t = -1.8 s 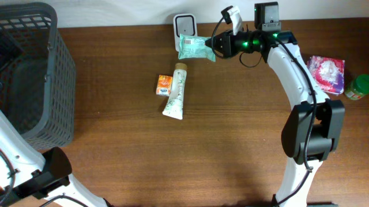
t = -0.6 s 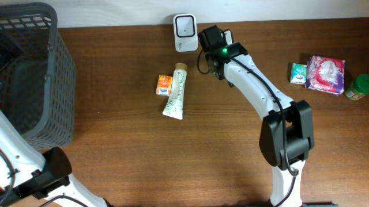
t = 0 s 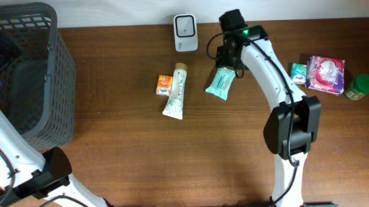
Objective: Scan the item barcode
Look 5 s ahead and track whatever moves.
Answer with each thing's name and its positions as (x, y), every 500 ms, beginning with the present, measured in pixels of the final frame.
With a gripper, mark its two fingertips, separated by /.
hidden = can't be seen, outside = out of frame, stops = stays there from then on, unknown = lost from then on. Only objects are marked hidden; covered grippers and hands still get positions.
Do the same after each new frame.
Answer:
teal wipes packet: (221, 83) (216, 78) (253, 57) (278, 48) (283, 56) (287, 64) stops
white tube with gold cap: (176, 92) (176, 92) (176, 92) (176, 92) (176, 92) (176, 92) (185, 93) (208, 97) (219, 95) (230, 94) (236, 94)
robot's right gripper: (220, 61)/(243, 63) (213, 74)/(214, 74) (183, 21)/(183, 21) (300, 42)/(302, 43) (282, 59)/(293, 63) (174, 73)/(198, 71) (173, 90)/(185, 91) (200, 93)/(214, 92) (193, 89)/(201, 86) (213, 93)/(220, 92) (217, 94)/(239, 90)

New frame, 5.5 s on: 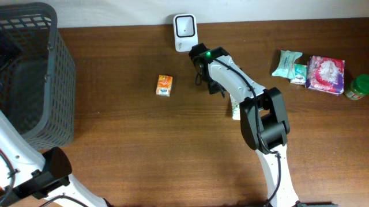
white tube with gold cap: (238, 94) (224, 98) (202, 105) (216, 106) (211, 100) (184, 58) (195, 65) (225, 82) (242, 90) (229, 85) (208, 63)
robot's right gripper: (222, 87)/(242, 83) (242, 88)/(242, 88) (201, 98)/(201, 98) (213, 96)/(235, 99) (209, 108)/(209, 108) (185, 69)/(185, 69) (184, 68)/(184, 68) (234, 82)/(235, 82) (204, 106)/(221, 97) (225, 83)/(245, 84) (193, 36)/(193, 36)

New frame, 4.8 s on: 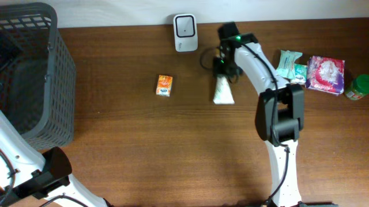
white tube with gold cap: (223, 79) (185, 39) (275, 67) (300, 82) (298, 87) stops
small orange pack: (164, 85) (164, 85) (164, 85) (164, 85) (164, 85) (164, 85) (183, 71) (202, 57) (205, 56) (212, 79) hidden
robot's right gripper: (221, 75)/(221, 75) (181, 34)/(182, 34) (296, 58)/(296, 58) (299, 73)/(303, 75) (235, 53)/(256, 59) (166, 77)/(179, 79) (165, 89)/(165, 89) (218, 54)/(218, 54) (207, 57)/(207, 57) (211, 79)/(211, 79) (204, 88)/(207, 86)

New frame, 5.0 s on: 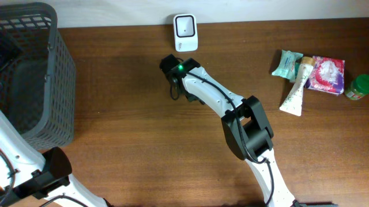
small orange pack: hidden (195, 95) (194, 95) hidden hidden hidden (274, 94) stops
robot's right gripper: (204, 88)/(207, 86) (195, 86)/(219, 80) (196, 95)/(197, 95) (227, 77)/(227, 77) (185, 17)/(185, 17) (289, 49)/(289, 49) (295, 56)/(326, 67) (267, 122)/(300, 125) (252, 110)/(282, 103) (261, 127)/(294, 121) (256, 128)/(287, 121)

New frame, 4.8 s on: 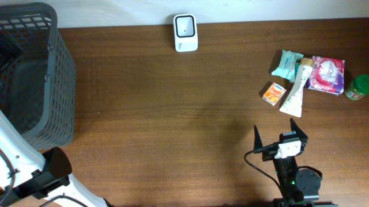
robot's left gripper: outside/(12, 51) outside/(12, 51) outside/(12, 51) (2, 62)/(41, 39) (83, 104)/(118, 104) (96, 131)/(125, 129) (88, 133)/(120, 131) stops

